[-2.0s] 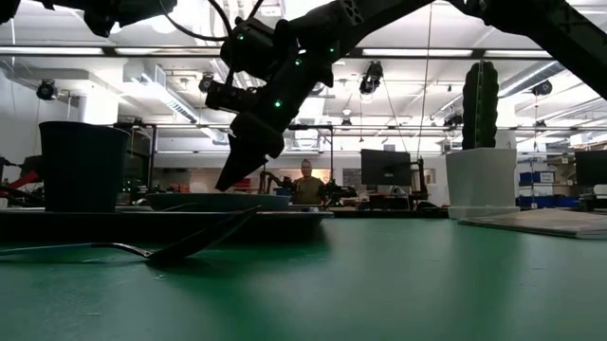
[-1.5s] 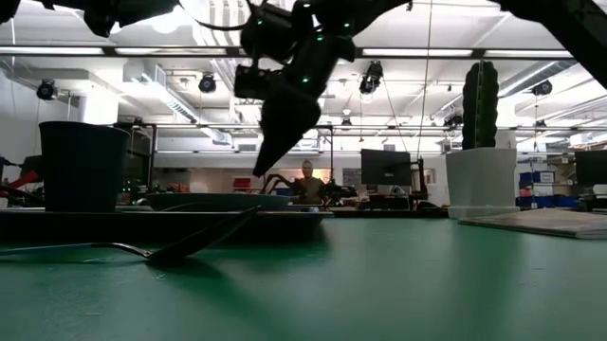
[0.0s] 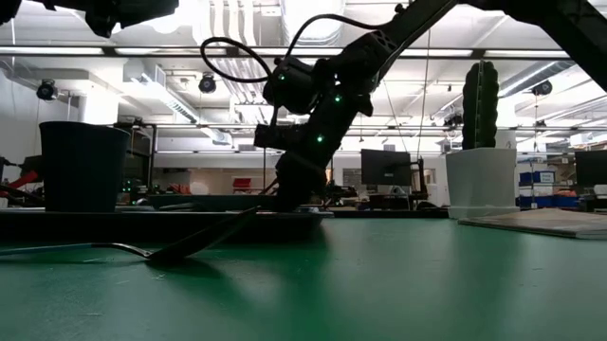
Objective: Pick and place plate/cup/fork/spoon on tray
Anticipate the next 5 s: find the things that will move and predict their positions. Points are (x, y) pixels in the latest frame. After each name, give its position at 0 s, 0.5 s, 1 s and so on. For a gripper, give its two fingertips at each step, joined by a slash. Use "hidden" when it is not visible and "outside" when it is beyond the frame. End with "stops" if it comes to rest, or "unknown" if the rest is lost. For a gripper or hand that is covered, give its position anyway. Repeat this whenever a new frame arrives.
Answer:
red-handled fork: hidden (247, 194) (277, 127) (278, 91) (280, 56) (275, 39) (274, 58) (268, 70) (229, 155) (205, 209) (205, 209)
left gripper: (175, 10)/(178, 2) (175, 10)/(178, 2) (177, 13)/(181, 5) (193, 13)/(195, 2) (209, 13)/(209, 0) (219, 29)/(227, 8) (232, 24)/(237, 10) (234, 29)/(237, 23) (228, 40)/(230, 37) (220, 36)/(222, 32) (211, 22)/(212, 17)
right gripper: (280, 215)/(275, 213) (276, 200)/(272, 196) (303, 143)/(299, 135) (305, 116)/(304, 105) (307, 88)/(309, 74) (297, 73)/(300, 60) (295, 88)/(298, 75) (288, 97)/(291, 81) (281, 97)/(281, 81) (270, 121)/(269, 109) (254, 164)/(258, 155)

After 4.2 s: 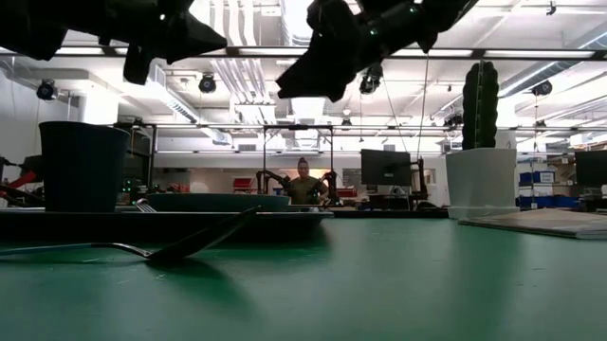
left gripper: (226, 45)/(228, 41) (216, 30)/(218, 26) (207, 16)/(208, 12) (199, 5)/(200, 0) (199, 6)/(200, 0) (199, 6)/(200, 1) (201, 6)/(202, 1) (206, 4)/(205, 0) (211, 2)/(209, 0) (180, 54)/(186, 52) (126, 142)/(144, 140)
right gripper: (279, 96)/(276, 81) (264, 139)/(265, 127) (248, 182)/(254, 173) (237, 216)/(245, 210) (238, 216)/(245, 211) (240, 217)/(245, 212) (252, 205)/(255, 200) (280, 174)/(280, 169) (308, 143)/(306, 138) (325, 127)/(321, 122) (333, 120)/(329, 115)

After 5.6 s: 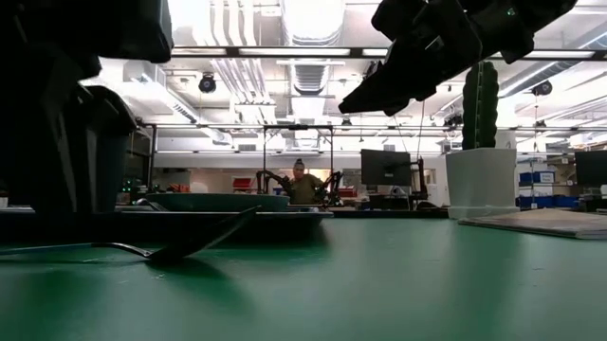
blue-handled spoon: (131, 243) (173, 157) (209, 75) (221, 25) (241, 21) (252, 20) (269, 31) (311, 62) (360, 96) (363, 100) (361, 101)
left gripper: (62, 248)/(95, 244) (134, 169)/(152, 165) (193, 106)/(197, 101) outside outside outside outside outside outside outside (343, 37)/(340, 17)
right gripper: (342, 113)/(339, 106) (344, 100)/(341, 93) (342, 74)/(339, 67) (315, 15)/(314, 7) (280, 17)/(279, 7) (278, 6)/(277, 2) (274, 6)/(273, 2) (289, 38)/(288, 28) (325, 83)/(323, 72) (328, 89)/(325, 81) (327, 91)/(324, 83)

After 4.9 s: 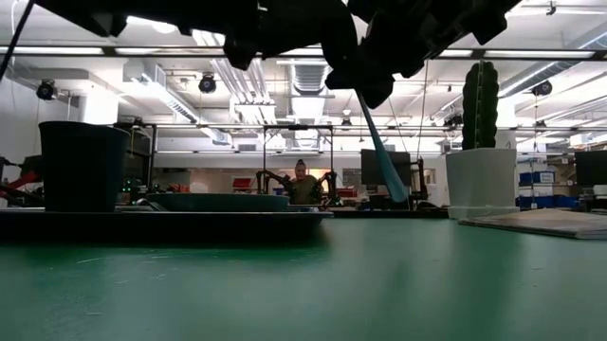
blue-handled spoon: (362, 99) (354, 109) (339, 106) (307, 113) (301, 110) (297, 108) (287, 102) (283, 111) (230, 148) (215, 179) (199, 186)
left gripper: (345, 37)/(341, 14) (336, 38)/(334, 30) (305, 56)/(305, 49) (271, 66)/(271, 60) (265, 66)/(265, 60) (260, 63)/(260, 57) (246, 57)/(246, 51) (217, 5)/(215, 0) (194, 0)/(190, 0) outside outside
right gripper: (328, 89)/(325, 81) (322, 97)/(319, 89) (316, 93)/(312, 82) (309, 108)/(299, 97) (296, 118)/(289, 111) (290, 120)/(284, 113) (282, 116)/(277, 108) (280, 125)/(276, 117) (229, 161)/(224, 152) (208, 194)/(204, 186) (193, 199)/(190, 191)

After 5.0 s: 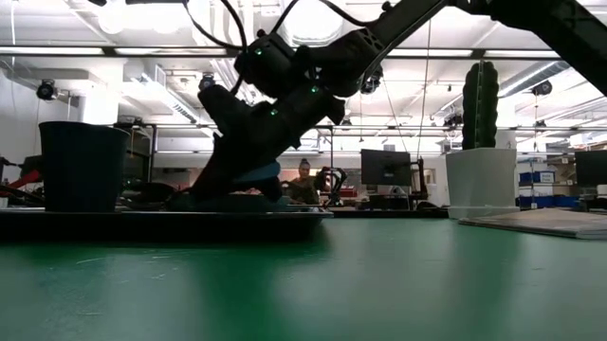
blue-handled spoon: (199, 186) (201, 206) (203, 209) stops
dark teal cup: (83, 167) (83, 167) (83, 167) (88, 167) (92, 168) (94, 168) stops
left gripper: outside outside outside outside outside outside (187, 6)/(186, 0) outside (140, 44)/(145, 27) (120, 73)/(127, 51) (106, 90)/(112, 68)
right gripper: (193, 199)/(190, 191) (198, 205)/(189, 191) (219, 198)/(204, 186) (237, 210)/(222, 199) (248, 209)/(235, 199) (250, 189)/(239, 180) (252, 168)/(244, 161) (299, 136)/(294, 130) (360, 108)/(356, 101) (388, 90)/(384, 84) (427, 85)/(424, 79)

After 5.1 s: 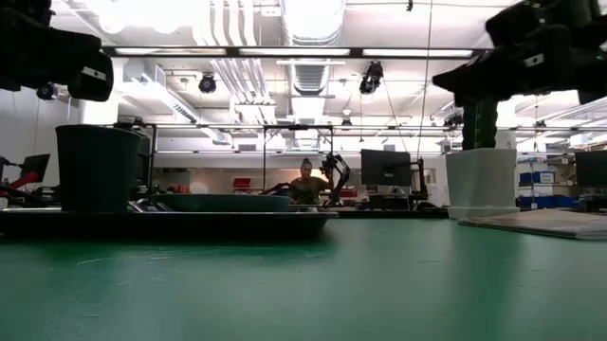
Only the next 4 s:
right gripper: (435, 84)/(432, 79) (461, 84)/(459, 79) (468, 84)/(466, 78) (475, 83)/(473, 76) stops

